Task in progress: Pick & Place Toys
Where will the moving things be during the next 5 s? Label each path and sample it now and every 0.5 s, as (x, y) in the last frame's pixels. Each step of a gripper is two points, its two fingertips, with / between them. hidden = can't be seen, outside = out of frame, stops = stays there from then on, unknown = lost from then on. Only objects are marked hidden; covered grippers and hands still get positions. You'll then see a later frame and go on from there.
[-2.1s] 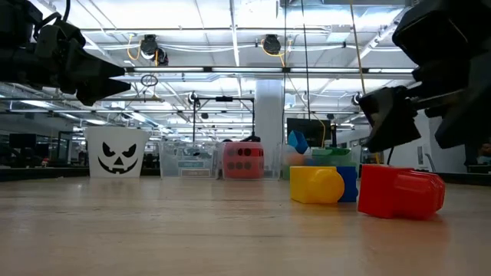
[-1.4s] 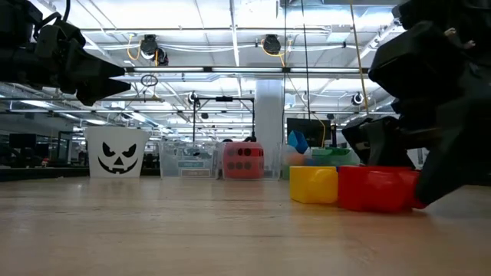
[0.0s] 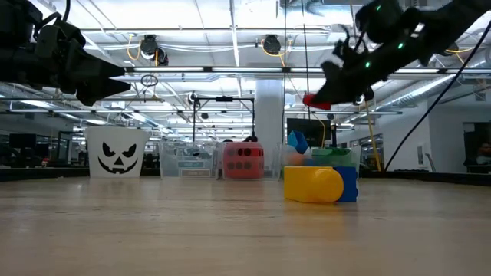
red toy block: (317, 102) (317, 137) (318, 151) stops
yellow toy block: (313, 185) (313, 185) (313, 185) (313, 185) (313, 185) (328, 183) (338, 181) (344, 180) stops
dark blue toy block: (338, 184) (338, 184) (338, 184) (338, 184) (338, 184) (355, 183) (371, 182) (381, 182) (381, 182) (373, 110) (354, 104)
light blue toy block: (298, 142) (298, 142) (292, 144) (287, 145) stops
robot's right gripper: (318, 99)/(324, 101) (319, 136)/(326, 137) (311, 124)/(324, 128) (293, 71)/(294, 91) (309, 73)/(292, 98) (339, 127)/(325, 141) (342, 114)/(338, 119) (391, 135)/(371, 140) (391, 158)/(377, 160) (385, 106)/(378, 112) outside

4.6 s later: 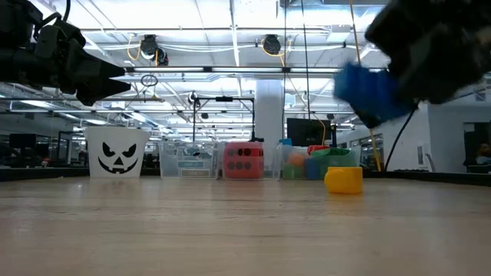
yellow toy block: (344, 180) (344, 180) (344, 180) (344, 180) (344, 180) (344, 180) (346, 180) (342, 172) (288, 31) (300, 60) (337, 136)
dark blue toy block: (371, 92) (350, 107) (328, 123) (307, 138) (305, 145) stops
robot's right gripper: (375, 70)/(365, 80) outside (318, 96)/(321, 97) (315, 142)/(318, 143) (298, 129)/(308, 134) (325, 109)/(309, 122) (350, 158)/(330, 161) (342, 153)/(333, 156) outside (299, 61)/(304, 61) (336, 135)/(343, 135)

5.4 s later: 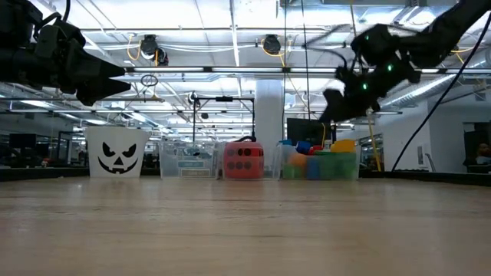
robot's right gripper: (327, 121)/(339, 121) (344, 17)/(349, 32) outside/(402, 10) (372, 47)/(376, 68) (370, 47)/(371, 67) (372, 90)/(375, 103) (379, 83)/(377, 94) stops

